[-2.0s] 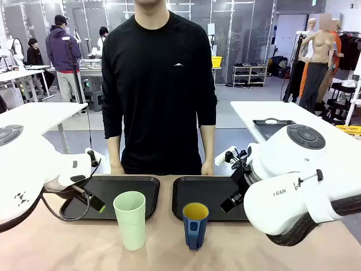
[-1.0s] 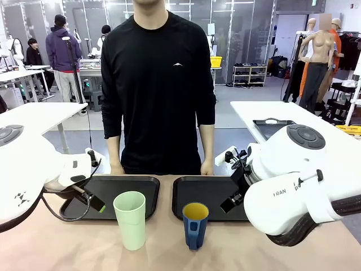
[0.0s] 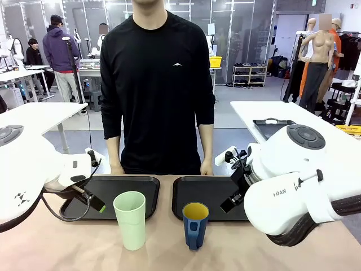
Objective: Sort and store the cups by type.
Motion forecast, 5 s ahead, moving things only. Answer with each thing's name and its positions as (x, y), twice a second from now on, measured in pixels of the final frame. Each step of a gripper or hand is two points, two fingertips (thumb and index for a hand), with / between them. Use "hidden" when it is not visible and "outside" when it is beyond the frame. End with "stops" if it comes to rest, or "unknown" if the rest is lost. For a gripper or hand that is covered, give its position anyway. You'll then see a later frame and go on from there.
hand on the left: (124, 178)/(119, 186) (124, 178)/(119, 186) (124, 178)/(119, 186) (124, 178)/(120, 186) (125, 178)/(120, 186) (125, 178)/(121, 186) (125, 172)/(121, 180) (125, 141)/(121, 149) (131, 125)/(125, 138) (144, 156)/(134, 180) (146, 158)/(135, 180)
hand on the right: (201, 177)/(205, 185) (201, 177)/(205, 185) (201, 177)/(205, 185) (202, 177)/(206, 185) (202, 177)/(206, 185) (202, 177)/(206, 185) (202, 177)/(206, 185) (201, 176)/(205, 183) (195, 171)/(199, 177) (191, 165)/(193, 170) (197, 170)/(199, 174)
robot's left gripper: (102, 208)/(84, 196) (102, 199)/(84, 188) (109, 168)/(85, 158) (115, 165)/(91, 155) (90, 164)/(66, 153) (71, 176)/(46, 168) (71, 177)/(46, 172) stops
robot's right gripper: (244, 195)/(224, 210) (246, 190)/(226, 204) (249, 156)/(223, 170) (251, 152)/(225, 168) (276, 154)/(250, 166) (286, 168)/(261, 174) (284, 172)/(259, 176) stops

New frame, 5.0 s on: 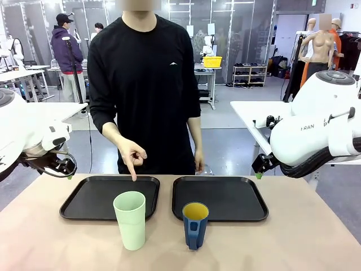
hand on the right: (197, 170)/(199, 174) (210, 174)/(214, 180) stops
robot's left gripper: (70, 177)/(45, 172) (70, 177)/(45, 171) (64, 195)/(51, 180) (35, 201)/(40, 178) (33, 200)/(40, 178) (40, 210)/(47, 188) (61, 229)/(71, 208) (81, 225)/(91, 203) (82, 224)/(95, 201) (81, 225)/(95, 202) (84, 228)/(97, 205)

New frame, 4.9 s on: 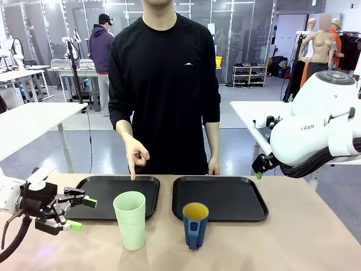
light green cup: (131, 220) (131, 220) (131, 220) (131, 220) (131, 220) (131, 220) (131, 220) (131, 220) (132, 220) (131, 219) (126, 214)
hand on the left: (149, 158)/(133, 180) (149, 159)/(134, 180) (151, 158)/(136, 180) (152, 159)/(137, 180) (152, 159)/(138, 180) (152, 159)/(139, 180) (152, 160)/(139, 181) (152, 160)/(140, 181) (152, 160)/(140, 180) (150, 160)/(138, 180) (142, 166)/(133, 182)
robot's left gripper: (83, 227)/(96, 204) (95, 222)/(104, 200) (106, 220)/(114, 199) (109, 218)/(117, 198) (109, 219)/(117, 199) (115, 221)/(123, 201) (121, 226)/(131, 206) (128, 230)/(139, 210) (135, 231)/(145, 212) (139, 225)/(145, 216) (134, 223)/(144, 206)

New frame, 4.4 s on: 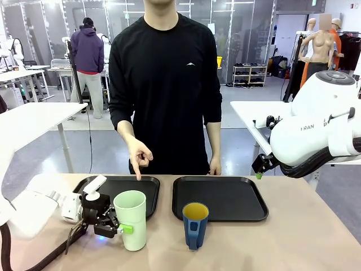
light green cup: (131, 220) (127, 215) (122, 210) (118, 206) (118, 206) (119, 206) (119, 206) (119, 206) (119, 206) (140, 190) (167, 183)
hand on the left: (152, 159)/(139, 180) (144, 165)/(134, 182) (136, 172)/(129, 184) (129, 177)/(124, 185) (127, 177)/(123, 185) (127, 177)/(122, 185) (122, 176)/(118, 185) (116, 176)/(111, 185) (118, 177)/(114, 185) (127, 177)/(122, 185) (128, 176)/(124, 184)
hand on the right: (210, 174)/(215, 180) (209, 175)/(213, 181) (208, 175)/(212, 181) (206, 175)/(210, 182) (199, 171)/(204, 177) (186, 149)/(194, 159) (184, 139)/(197, 157) (180, 148)/(194, 167) (179, 148)/(192, 168) (185, 148)/(197, 168) (187, 148)/(199, 168)
robot's left gripper: (138, 226)/(145, 215) (134, 226)/(145, 209) (125, 216)/(136, 197) (121, 216)/(133, 197) (122, 217)/(133, 198) (122, 217)/(133, 198) (122, 217)/(133, 198) (122, 217)/(133, 198) (122, 217)/(133, 198) (144, 200)/(150, 183) (174, 189)/(176, 173)

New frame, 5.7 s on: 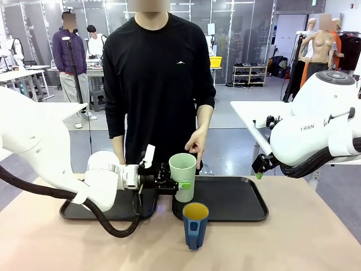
light green cup: (183, 177) (183, 178) (189, 176) (195, 173) (197, 181) (198, 182) (198, 182) (198, 182) (198, 182) (196, 182) (194, 182)
hand on the right: (186, 148)/(198, 169) (186, 148)/(198, 169) (186, 149)/(198, 169) (186, 150)/(199, 169) (187, 150)/(199, 169) (187, 150)/(199, 169) (190, 155)/(200, 170) (198, 165)/(203, 173) (203, 172)/(208, 178) stops
robot's left gripper: (189, 183)/(188, 169) (189, 183)/(188, 169) (191, 185)/(190, 171) (201, 179)/(199, 165) (203, 186)/(201, 173) (204, 187)/(201, 174) (203, 188)/(200, 174) (203, 189)/(199, 175) (201, 189)/(198, 175) (197, 189)/(194, 175) (191, 189)/(188, 175)

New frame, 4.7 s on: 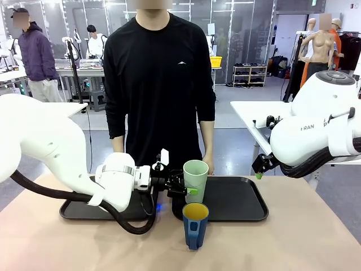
hand on the left: (127, 177)/(123, 185) (127, 177)/(123, 185) (127, 177)/(123, 185) (127, 177)/(123, 185) (127, 177)/(123, 185) (127, 176)/(123, 185) (127, 176)/(123, 184) (125, 175)/(121, 184) (120, 175)/(116, 184) (117, 175)/(113, 184) (121, 176)/(116, 184)
hand on the right: (204, 173)/(209, 179) (204, 173)/(209, 179) (204, 173)/(209, 178) (204, 173)/(208, 178) (204, 173)/(208, 178) (196, 165)/(202, 170) (188, 157)/(195, 161) (181, 150)/(191, 161) (175, 143)/(190, 166) (174, 143)/(190, 170) (176, 145)/(191, 173)
robot's left gripper: (195, 189)/(192, 175) (190, 189)/(186, 175) (184, 187)/(180, 173) (176, 187)/(172, 172) (173, 187)/(169, 172) (174, 187)/(169, 172) (160, 181)/(156, 165) (124, 185)/(122, 167) (98, 196)/(99, 177) (90, 196)/(91, 178) (90, 196)/(92, 177)

